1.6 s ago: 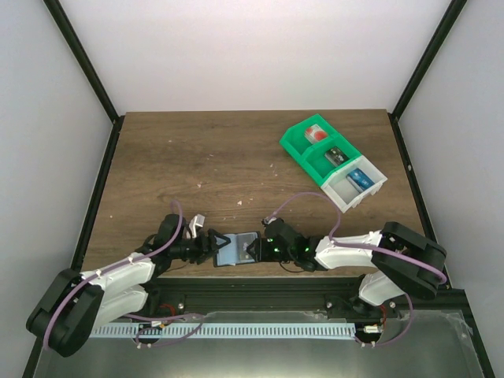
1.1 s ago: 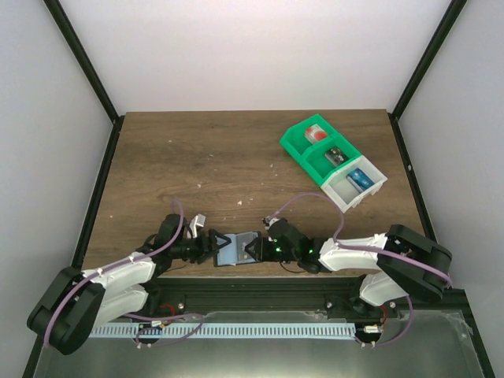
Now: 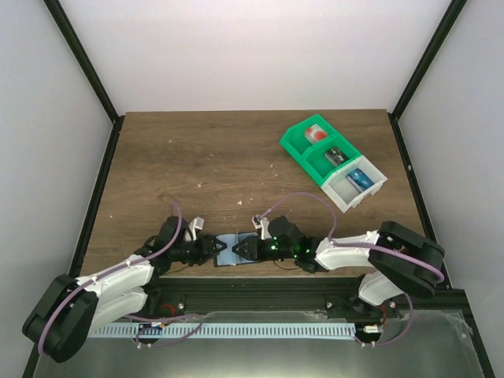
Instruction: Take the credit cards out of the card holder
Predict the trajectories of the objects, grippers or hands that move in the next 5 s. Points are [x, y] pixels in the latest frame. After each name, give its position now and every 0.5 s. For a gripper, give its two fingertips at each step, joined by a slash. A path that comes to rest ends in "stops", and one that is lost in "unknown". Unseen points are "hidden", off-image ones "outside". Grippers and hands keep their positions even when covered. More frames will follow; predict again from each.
black credit card: [239, 246] [232, 248] [228, 249] [228, 249] [229, 249] [229, 249] [228, 249] [228, 249] [228, 249] [232, 248] [239, 247]
robot's right gripper: [232, 250]/[239, 250] [227, 251]/[234, 252] [233, 247]/[239, 247] [234, 245]/[240, 245] [233, 246]/[239, 246] [236, 246]/[239, 246] [236, 246]/[239, 246] [235, 246]/[238, 246] [236, 246]/[237, 247] [240, 246]/[240, 246] [246, 245]/[246, 245]

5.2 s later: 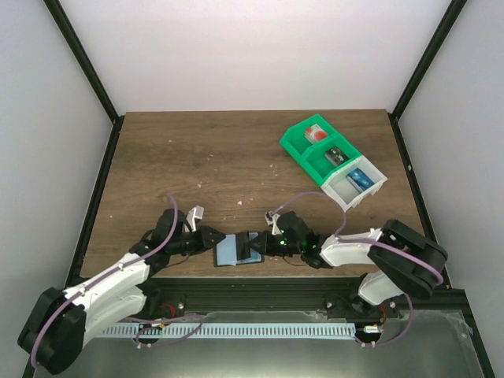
black credit card: [243, 246] [246, 228] [245, 220] [243, 213] [236, 217] [236, 217] [238, 212] [243, 203] [250, 206] [254, 202] [270, 181]
robot's left gripper: [222, 237]/[225, 235] [216, 210]/[220, 212] [221, 206]/[227, 220] [229, 217]/[233, 232] [228, 217]/[231, 232] [229, 222]/[230, 225] [228, 217]/[228, 217] [231, 201]/[231, 201] [236, 205]/[236, 205] [237, 204]/[237, 203] [224, 205]/[233, 205]
robot's right gripper: [249, 244]/[249, 244] [254, 227]/[254, 227] [260, 212]/[260, 212] [253, 212]/[253, 212] [246, 216]/[246, 216] [244, 216]/[244, 216] [249, 216]/[252, 225] [262, 219]/[264, 218] [260, 215]/[261, 216] [261, 214]/[261, 214] [267, 207]/[267, 207]

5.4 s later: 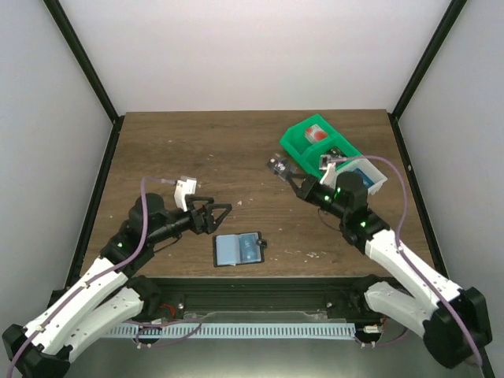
black credit card: [282, 166] [310, 159] [335, 155] stops
robot's left gripper: [214, 199]/[231, 207] [211, 201]/[232, 213] [210, 201]/[231, 214] [209, 201]/[230, 214] [209, 201]/[230, 214] [210, 202]/[232, 214] [214, 210]/[234, 215] [221, 236]/[237, 234] [219, 244]/[235, 238] stops
robot's right gripper: [289, 175]/[289, 175] [326, 154]/[326, 154] [339, 156]/[339, 156] [340, 154]/[340, 154] [342, 154]/[343, 155] [347, 151]/[350, 156] [344, 150]/[348, 155] [296, 197]/[302, 201] [254, 240]/[260, 240] [249, 249]/[256, 249] [251, 250]/[259, 249]

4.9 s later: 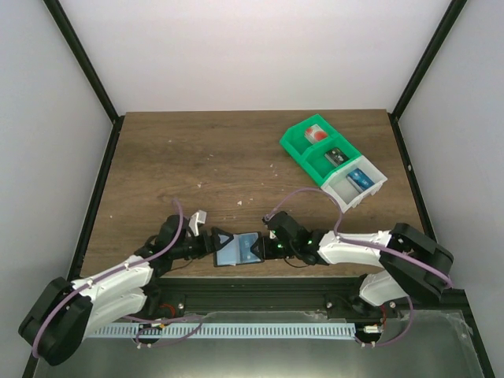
blue credit card: [249, 248] [249, 248] [248, 248] [247, 248] [246, 248] [246, 248] [244, 247] [243, 247] [241, 247] [235, 248] [228, 250]
robot's left gripper: [219, 243]/[233, 236] [218, 246]/[233, 239] [217, 246]/[232, 239] [217, 246]/[232, 239] [216, 246]/[231, 239] [216, 246]/[231, 239] [216, 246]/[231, 239] [217, 246]/[231, 239] [216, 247]/[231, 240] [218, 249]/[231, 241] [215, 237]/[223, 232]
robot's right gripper: [251, 250]/[259, 249] [250, 250]/[258, 250] [248, 251]/[256, 251] [249, 250]/[257, 250] [248, 251]/[256, 251] [245, 251]/[253, 252] [244, 250]/[252, 251] [241, 248]/[249, 249] [239, 249]/[246, 250] [231, 250]/[237, 251] [228, 250]/[234, 250]

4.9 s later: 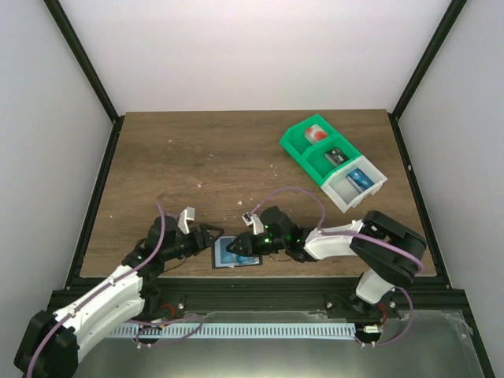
blue credit card: [228, 250] [228, 250] [228, 250] [227, 250] [228, 250] [235, 247] [249, 237] [252, 218] [247, 211] [243, 215] [241, 214]
robot's left gripper: [214, 237]/[223, 231] [222, 244]/[222, 244] [220, 248]/[220, 248] [220, 248]/[220, 248] [219, 248]/[219, 248] [218, 248]/[220, 247] [222, 222]/[227, 222] [232, 216]/[237, 228] [232, 212]/[237, 231] [235, 218]/[238, 237] [234, 222]/[234, 222]
robot's right gripper: [227, 250]/[233, 250] [235, 250]/[240, 250] [234, 251]/[239, 252] [234, 251]/[239, 252] [234, 251]/[234, 251] [242, 249]/[242, 249] [255, 239]/[255, 239] [258, 214]/[258, 214] [252, 214]/[252, 214] [250, 215]/[250, 215] [246, 215]/[246, 216]

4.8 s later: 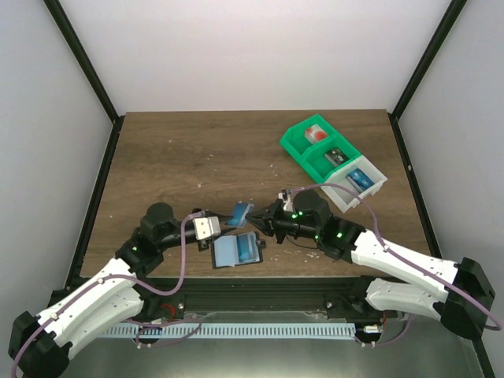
blue credit card: [240, 214] [243, 215] [246, 211] [245, 215] [244, 215] [243, 214] [243, 213] [257, 197] [312, 181] [353, 172] [358, 175]
robot's left gripper: [234, 219]/[236, 227] [235, 219]/[235, 219] [235, 208]/[235, 208] [231, 213]/[231, 213] [231, 212]/[231, 212] [229, 210]/[229, 210] [229, 211]/[229, 211] [228, 213]/[233, 206] [217, 209]/[235, 210] [207, 207]/[228, 213] [206, 206]/[228, 213]
robot's right gripper: [247, 216]/[247, 216] [250, 214]/[253, 222] [262, 222]/[265, 223] [259, 227]/[260, 226] [252, 228]/[254, 230] [253, 228]/[256, 231] [251, 224]/[251, 224] [263, 209]/[263, 209] [314, 185]/[314, 186] [354, 179]/[354, 179] [358, 182]/[358, 182]

